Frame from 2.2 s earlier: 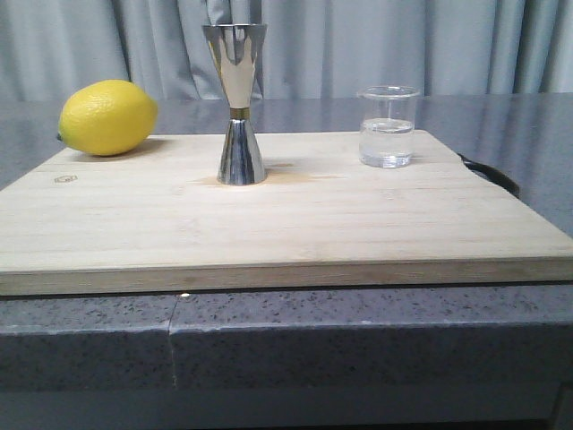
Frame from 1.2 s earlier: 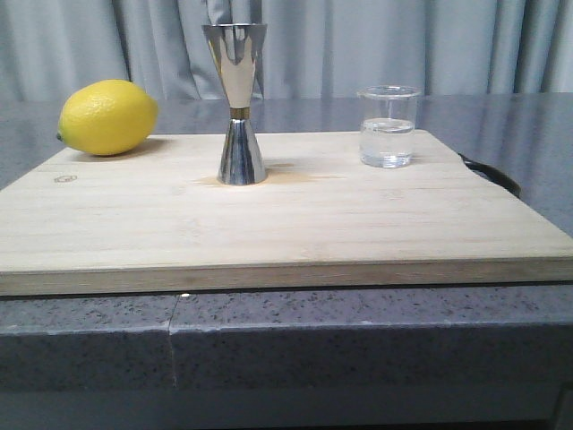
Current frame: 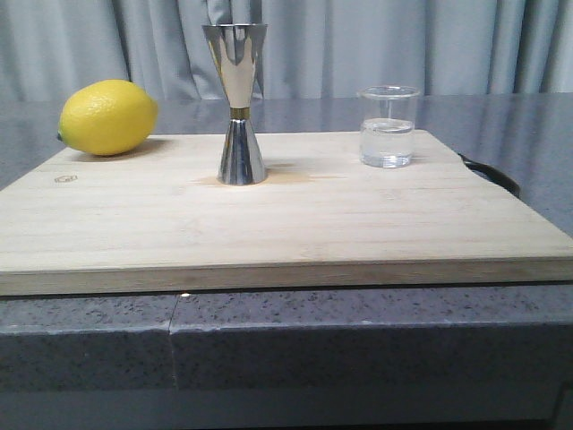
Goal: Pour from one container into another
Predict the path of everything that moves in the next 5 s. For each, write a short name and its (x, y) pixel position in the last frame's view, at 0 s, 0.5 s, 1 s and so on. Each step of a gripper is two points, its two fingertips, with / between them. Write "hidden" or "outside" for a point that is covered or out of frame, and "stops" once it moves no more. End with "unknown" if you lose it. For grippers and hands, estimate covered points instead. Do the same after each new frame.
steel double-cone jigger: (238, 105) (238, 105) (238, 105) (238, 105) (238, 105) (238, 105) (238, 105) (238, 105) (238, 105) (241, 82) (244, 59)
robot's left gripper: outside outside outside outside outside outside/(22, 16) (105, 86)/(119, 77) (172, 101)/(185, 105) (254, 87)/(269, 92) (260, 78)/(268, 79) (267, 27)/(276, 23)

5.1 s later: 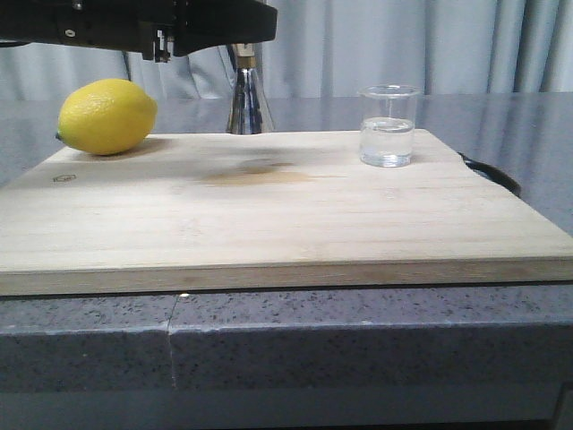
small clear glass beaker: (388, 126) (388, 126) (388, 126) (388, 126) (388, 126) (388, 126) (388, 126) (385, 81) (382, 36) hidden hidden
robot's right gripper: outside outside (474, 65)/(540, 62) (410, 120)/(478, 110) (383, 108)/(452, 105) (349, 114)/(412, 110) (347, 137)/(405, 130) (358, 138)/(396, 133) (348, 18)/(388, 16) outside outside

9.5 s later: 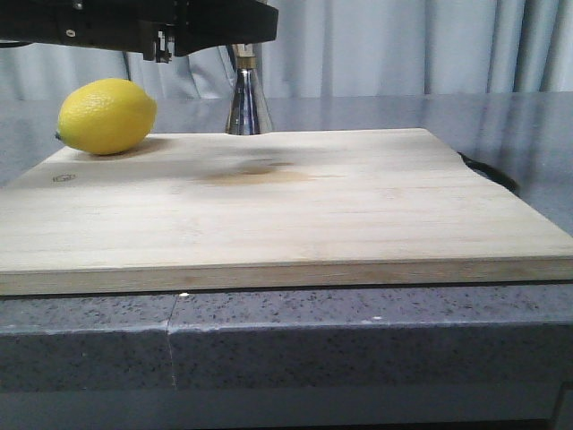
steel double-cone jigger: (244, 56) (244, 56) (244, 56) (244, 56) (244, 56) (244, 56) (244, 56) (244, 56) (244, 85) (242, 100) (242, 102)
small clear glass beaker: hidden hidden (396, 89) (392, 112) (390, 122) stops
robot's left gripper: (267, 27)/(276, 23) (267, 27)/(276, 23) (268, 28)/(276, 23) (268, 28)/(276, 23) (268, 28)/(276, 23) (268, 28)/(276, 23) (268, 28)/(276, 23) (268, 28)/(276, 23) (268, 59)/(276, 58) (262, 91)/(270, 93) (254, 105)/(268, 113)
robot's right gripper: outside (390, 48)/(431, 46) (368, 112)/(408, 109) (360, 131)/(400, 127) (361, 133)/(431, 130) outside outside outside outside outside outside

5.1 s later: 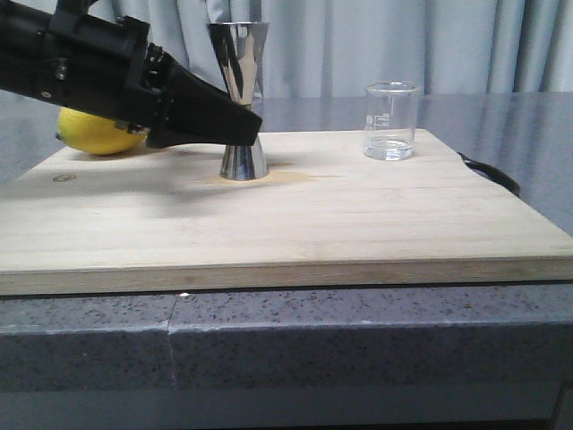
robot's left gripper: (241, 116)/(256, 127) (59, 2)/(80, 10) outside outside outside outside outside outside outside stops

